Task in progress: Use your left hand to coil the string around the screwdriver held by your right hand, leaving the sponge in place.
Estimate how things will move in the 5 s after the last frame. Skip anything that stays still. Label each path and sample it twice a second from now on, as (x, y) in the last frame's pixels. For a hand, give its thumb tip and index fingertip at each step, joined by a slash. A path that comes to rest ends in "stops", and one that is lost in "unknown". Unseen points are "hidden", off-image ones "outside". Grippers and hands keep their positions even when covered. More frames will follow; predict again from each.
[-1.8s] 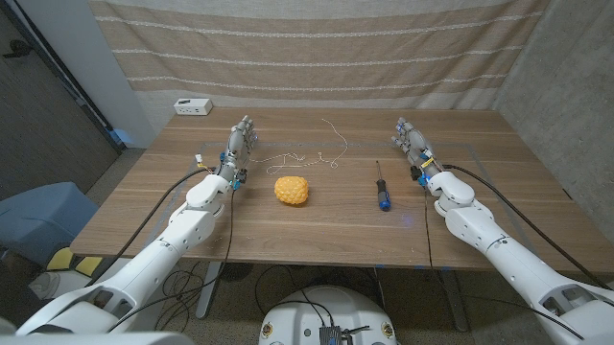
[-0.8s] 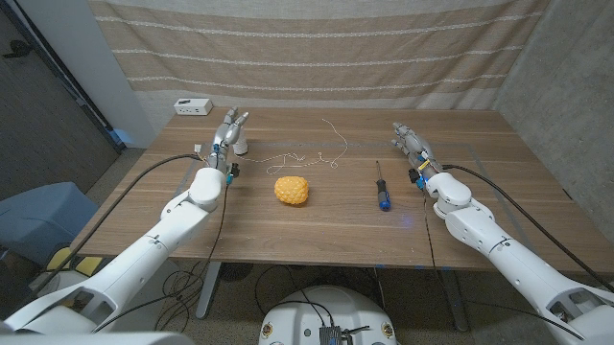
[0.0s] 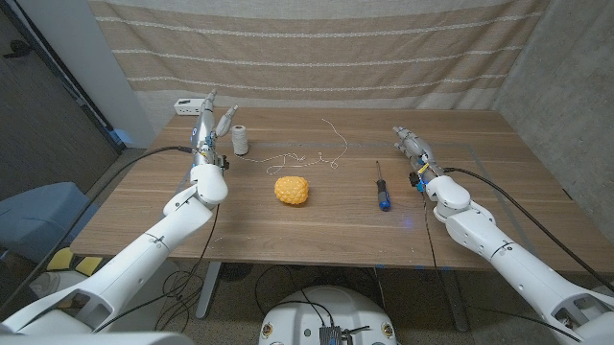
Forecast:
left robot hand: (237, 106)/(215, 89) (224, 106)/(197, 90) (219, 110)/(191, 97) (221, 116)/(194, 105) (228, 120)/(203, 111) (234, 119)/(217, 104) (240, 118)/(231, 98) (249, 126)/(244, 105) (247, 134)/(248, 117) (242, 137)/(245, 124) (238, 140)/(242, 128)
right robot hand: (395, 134)/(393, 127) (388, 135)/(397, 130) (383, 137)/(395, 129) (385, 146)/(400, 137) (391, 160)/(407, 148) (392, 164)/(408, 151) (392, 167)/(409, 154) (394, 166)/(409, 154) (395, 164)/(411, 150) stops

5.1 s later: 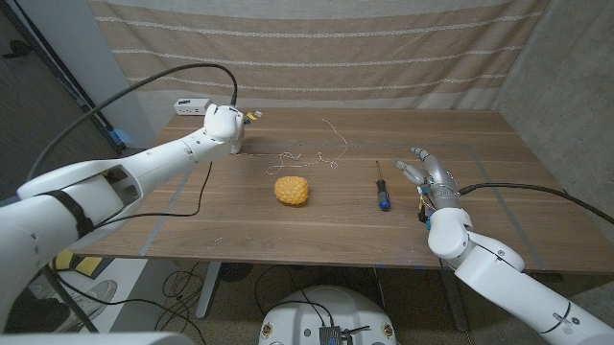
white string spool: (235, 140) (245, 135) (258, 123) (264, 115) (268, 108) (270, 105) (271, 104) (271, 105) (274, 103) (284, 100) (294, 97)
black and blue screwdriver: (382, 189) (382, 189) (382, 189) (382, 189) (382, 189) (382, 189) (382, 187) (381, 188) (383, 173) (388, 154) (383, 143)
left robot hand: (237, 140)/(241, 128) (245, 133)/(252, 124) (253, 124)/(261, 113) (254, 116)/(264, 104) (257, 110)/(267, 98) (258, 108)/(269, 95) (259, 107)/(270, 94) (260, 107)/(270, 94) (262, 105)/(273, 93) (270, 102)/(283, 89) (278, 99)/(293, 85)
right robot hand: (394, 163)/(411, 149) (397, 168)/(415, 158) (397, 176)/(416, 168) (389, 182)/(408, 174) (380, 188)/(397, 179) (376, 192)/(391, 182) (379, 196)/(389, 184) (381, 199)/(388, 188) (382, 187)/(390, 175) (385, 170)/(394, 157) (381, 159)/(391, 145)

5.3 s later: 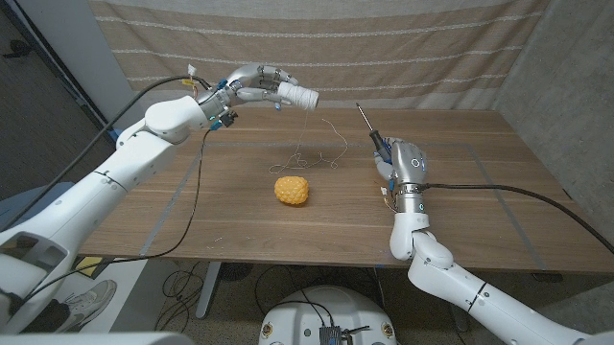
white string spool: (297, 95) (302, 89) (306, 80) (310, 81) (307, 86) (300, 99) (300, 114) (307, 123) (311, 107) (312, 88) (302, 75)
loose white string: (312, 151) (314, 151) (314, 151) (315, 153) (317, 154) (322, 154) (326, 151) (328, 150) (328, 151) (327, 151) (322, 149)
black and blue screwdriver: (377, 139) (357, 132) (338, 132) (329, 132) (326, 127) (334, 115) (343, 108) (347, 109) (342, 116) (335, 124) (328, 125)
left robot hand: (281, 98)/(297, 82) (286, 92)/(301, 75) (290, 84)/(305, 67) (294, 85)/(309, 68) (292, 88)/(307, 73) (284, 99)/(299, 87) (285, 112)/(302, 102) (291, 119)/(309, 109) (294, 106)/(312, 93) (294, 90)/(312, 74) (284, 78)/(302, 61)
right robot hand: (376, 154)/(386, 140) (359, 147)/(366, 131) (344, 147)/(348, 129) (336, 148)/(340, 129) (333, 145)/(337, 125) (341, 134)/(345, 115) (348, 126)/(355, 109) (352, 125)/(358, 109) (348, 132)/(353, 116) (343, 140)/(346, 122) (336, 141)/(339, 124)

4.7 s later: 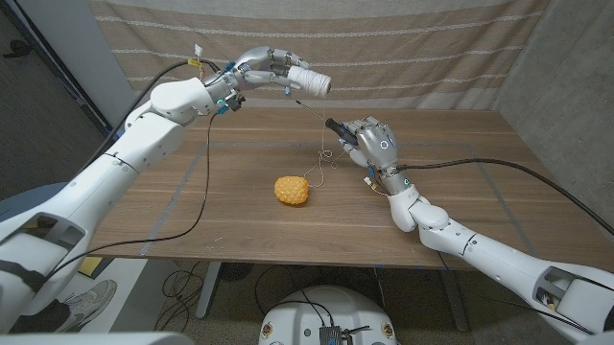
white string spool: (309, 80) (297, 71) (289, 71) (282, 79) (287, 94) (297, 102) (308, 104) (315, 87) (311, 66) (294, 58) (278, 64)
loose white string: (325, 150) (320, 148) (323, 141) (330, 132) (336, 129) (339, 134) (342, 137) (339, 141) (335, 138) (325, 133) (327, 132)
black and blue screwdriver: (333, 126) (325, 125) (328, 117) (340, 104) (354, 98) (359, 101) (362, 106) (352, 116) (341, 125) (332, 123) (334, 114)
left robot hand: (291, 83)/(309, 66) (280, 74)/(297, 57) (272, 74)/(287, 58) (267, 81)/(280, 65) (272, 95)/(286, 80) (280, 101)/(298, 88) (290, 103)/(310, 90) (296, 89)/(316, 72) (291, 71)/(310, 51) (276, 64)/(292, 42) (263, 70)/(276, 51)
right robot hand: (341, 141)/(342, 124) (333, 141)/(336, 124) (336, 134)/(340, 117) (345, 124)/(350, 106) (358, 117)/(366, 101) (363, 119)/(369, 103) (366, 124)/(370, 107) (360, 132)/(363, 117) (347, 140)/(351, 124) (340, 139)/(343, 122) (342, 132)/(346, 114)

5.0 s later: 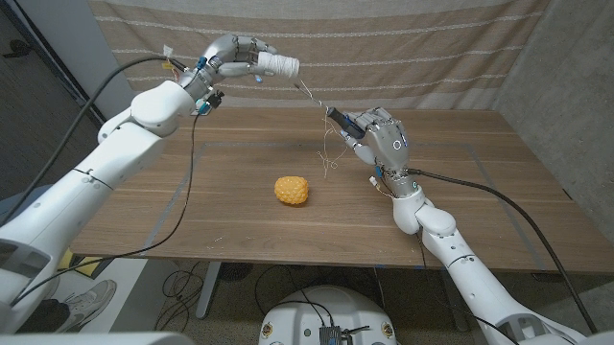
white string spool: (278, 64) (272, 79) (271, 94) (268, 102) (263, 110) (257, 118) (248, 128) (241, 138) (241, 144) (245, 150) (249, 151)
loose white string: (327, 132) (331, 124) (332, 121) (332, 123) (331, 128) (330, 137) (327, 146) (324, 149) (323, 153) stops
black and blue screwdriver: (334, 114) (344, 104) (351, 102) (349, 104) (349, 110) (350, 121) (354, 132) (357, 141) (356, 150) (356, 157) (354, 161)
left robot hand: (263, 70)/(276, 51) (257, 83)/(271, 66) (255, 96)/(270, 81) (253, 102)/(268, 89) (248, 109)/(265, 98) (243, 117)/(259, 106) (237, 127)/(250, 118) (231, 136)/(244, 127) (233, 142)/(244, 134) (238, 148)/(248, 139) (244, 150)/(253, 140)
right robot hand: (342, 132)/(346, 114) (350, 124)/(357, 107) (355, 121)/(364, 105) (354, 122)/(362, 106) (354, 127)/(361, 111) (357, 135)/(362, 120) (360, 146)/(366, 129) (364, 152)/(368, 138) (362, 160)/(367, 145) (361, 166)/(367, 151) (362, 169)/(366, 153)

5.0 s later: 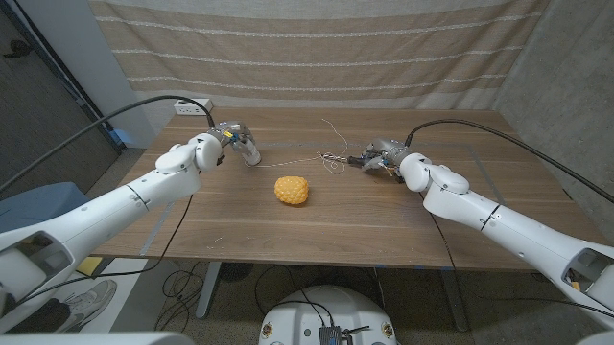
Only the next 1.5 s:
left robot hand: (244, 150)/(253, 140) (251, 147)/(256, 129) (263, 134)/(257, 109) (262, 116)/(253, 95)
right robot hand: (362, 169)/(366, 153) (359, 169)/(362, 147) (353, 157)/(361, 138) (353, 138)/(362, 121)

